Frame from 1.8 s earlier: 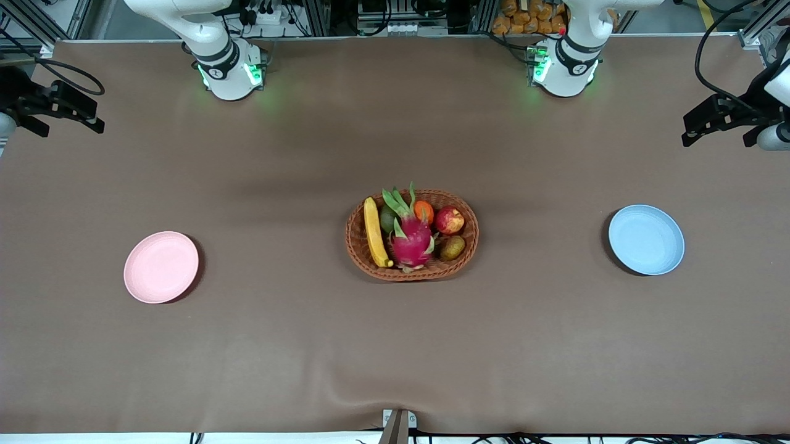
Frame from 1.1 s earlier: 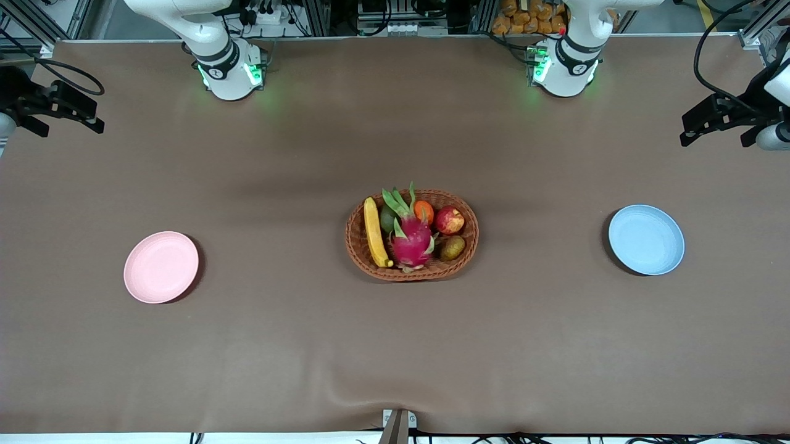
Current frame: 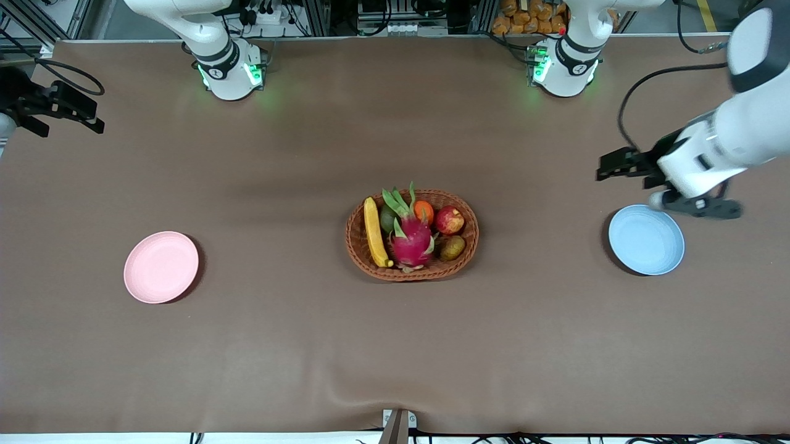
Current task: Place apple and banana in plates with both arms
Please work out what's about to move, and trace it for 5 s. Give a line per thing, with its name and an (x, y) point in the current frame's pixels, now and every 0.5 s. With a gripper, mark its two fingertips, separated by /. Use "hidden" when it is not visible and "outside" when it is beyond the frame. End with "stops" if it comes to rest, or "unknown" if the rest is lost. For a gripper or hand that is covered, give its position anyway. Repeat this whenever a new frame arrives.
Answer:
robot's left gripper: (600, 176)/(644, 183) (532, 185)/(572, 197) (502, 199)/(536, 217) (468, 203)/(499, 223) (453, 214)/(482, 233) (439, 214)/(468, 232) (436, 214)/(464, 232) (435, 212)/(463, 230) (434, 211)/(460, 228) (436, 215)/(456, 227) (439, 202)/(461, 214)
robot's right gripper: (50, 132)/(101, 129) (51, 133)/(102, 129) (54, 134)/(104, 130) (73, 143)/(120, 138) (82, 148)/(128, 142) (93, 154)/(137, 147) (97, 158)/(141, 151) (99, 162)/(143, 156) (99, 162)/(143, 156) (99, 163)/(142, 156) (139, 176)/(181, 166)

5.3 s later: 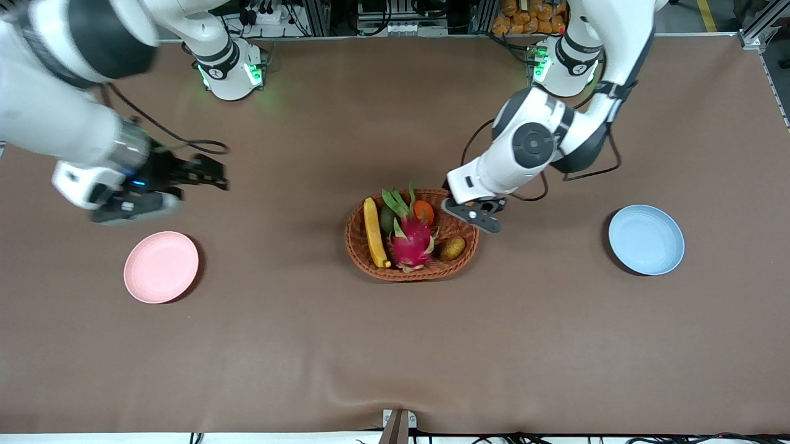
red apple: hidden (525, 202) (574, 202) (610, 205) (633, 213) (648, 224) (650, 227) stops
yellow banana: (374, 233) (374, 233) (374, 233) (374, 233) (374, 233) hidden hidden hidden hidden hidden (315, 220)
robot's left gripper: (451, 195)/(475, 207) (515, 198)/(541, 206) (565, 203)/(592, 207) (601, 209)/(626, 209) (624, 217)/(647, 215) (640, 228)/(663, 225) (639, 232)/(663, 230) (641, 235)/(668, 232) (641, 238)/(672, 235) (649, 248)/(683, 246) (654, 254)/(691, 253)
robot's right gripper: (185, 195)/(227, 186) (286, 232)/(322, 222) (346, 261)/(376, 251) (363, 272)/(384, 265) (372, 272)/(391, 265) (377, 269)/(396, 262) (376, 269)/(396, 263) (381, 269)/(391, 266) (384, 269)/(390, 267) (377, 275)/(383, 273) (317, 274)/(324, 272)

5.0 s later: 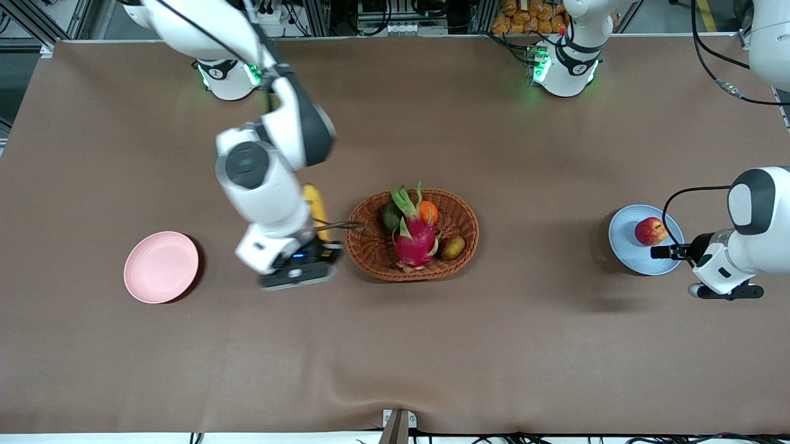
yellow banana: (317, 220) (201, 234) (146, 249) (149, 250) stops
robot's left gripper: (654, 254)/(691, 253) (653, 256)/(693, 257) (637, 225)/(683, 231) (622, 184)/(673, 192) (648, 138)/(699, 144) (665, 136)/(714, 140) (685, 138)/(737, 139) stops
robot's right gripper: (319, 274)/(326, 273) (184, 284)/(191, 283) (147, 298)/(154, 296) (160, 296)/(166, 293) (155, 296)/(170, 289) (122, 299)/(158, 279) (88, 276)/(130, 253) (65, 239)/(113, 221) (60, 234)/(108, 216) (30, 188)/(80, 177) (25, 125)/(72, 124)

